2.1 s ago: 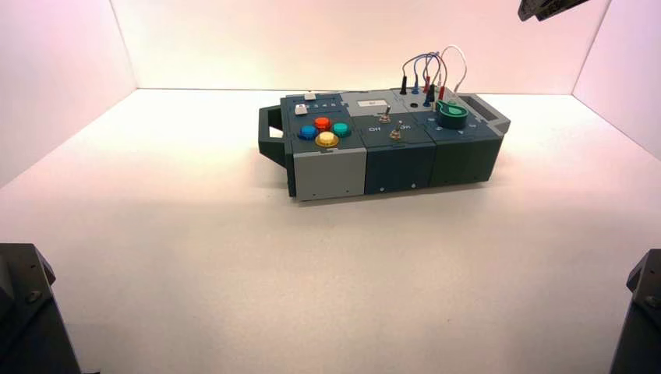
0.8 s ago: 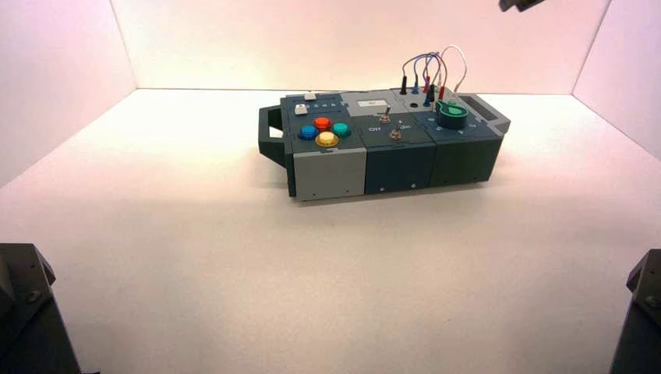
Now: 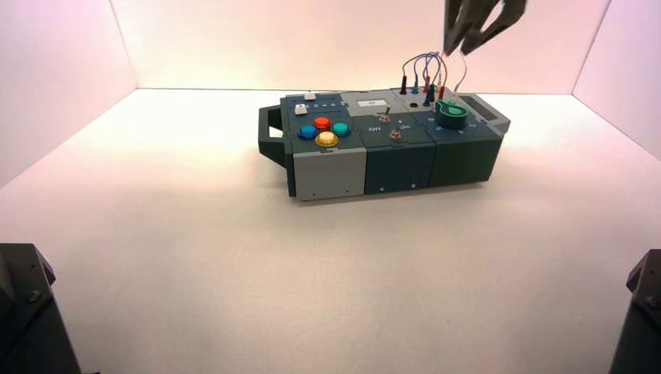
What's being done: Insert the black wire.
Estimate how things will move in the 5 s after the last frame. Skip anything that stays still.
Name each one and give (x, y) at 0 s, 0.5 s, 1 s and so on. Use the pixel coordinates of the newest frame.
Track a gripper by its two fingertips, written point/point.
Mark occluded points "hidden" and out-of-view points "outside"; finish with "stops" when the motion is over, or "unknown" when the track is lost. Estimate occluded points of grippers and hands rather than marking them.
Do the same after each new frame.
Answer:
robot's right gripper: (451, 32)/(493, 34) (432, 57)/(469, 55) (432, 62)/(468, 61) (431, 74)/(466, 71) (420, 77)/(454, 75) (430, 83)/(442, 82) (433, 83)/(437, 83) (419, 68)/(423, 68) (416, 77)/(420, 77) stops

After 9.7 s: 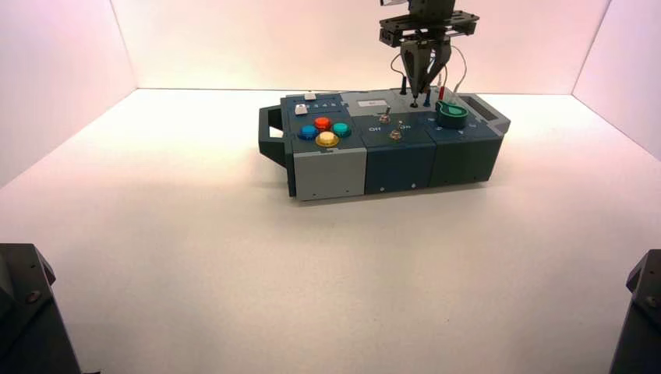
robot's right gripper: (423, 80)/(426, 79) (423, 79)/(427, 78) (422, 77)/(425, 76) (417, 76)/(420, 75) (418, 76)/(421, 75) (421, 76)/(424, 75) (421, 76)/(424, 75) (421, 80)/(424, 79) (420, 92)/(423, 91) (418, 93)/(423, 91) (412, 78)/(431, 73)

